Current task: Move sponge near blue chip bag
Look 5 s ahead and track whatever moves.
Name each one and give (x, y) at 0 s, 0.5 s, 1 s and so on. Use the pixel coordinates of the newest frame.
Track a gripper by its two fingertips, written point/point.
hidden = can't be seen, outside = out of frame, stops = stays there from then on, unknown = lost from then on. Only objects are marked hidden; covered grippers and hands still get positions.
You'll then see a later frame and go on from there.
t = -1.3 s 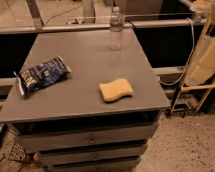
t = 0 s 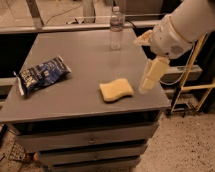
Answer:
yellow sponge: (117, 90) (117, 90) (117, 90) (117, 90) (117, 90) (116, 77) (109, 70) (96, 67) (78, 64) (71, 66) (65, 66)
robot gripper: (135, 42)/(142, 92) (124, 56)/(132, 98) (120, 66)/(127, 102) (118, 75)/(123, 102) (118, 81)/(121, 98) (118, 67)/(121, 85) (111, 61)/(114, 78) (98, 58)/(101, 74) (80, 55)/(84, 71) (72, 57)/(77, 72) (66, 56)/(71, 72)

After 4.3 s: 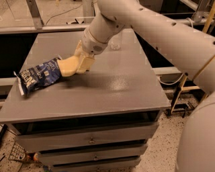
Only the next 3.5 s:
yellow sponge: (73, 66) (67, 66) (65, 66) (65, 67) (65, 68) (66, 70) (68, 73) (69, 75)
robot gripper: (75, 57)/(79, 72) (68, 56)/(73, 72) (65, 55)/(71, 73) (65, 53)/(71, 75) (64, 51)/(71, 76) (79, 47)/(86, 76) (95, 43)/(101, 75) (105, 40)/(111, 74)

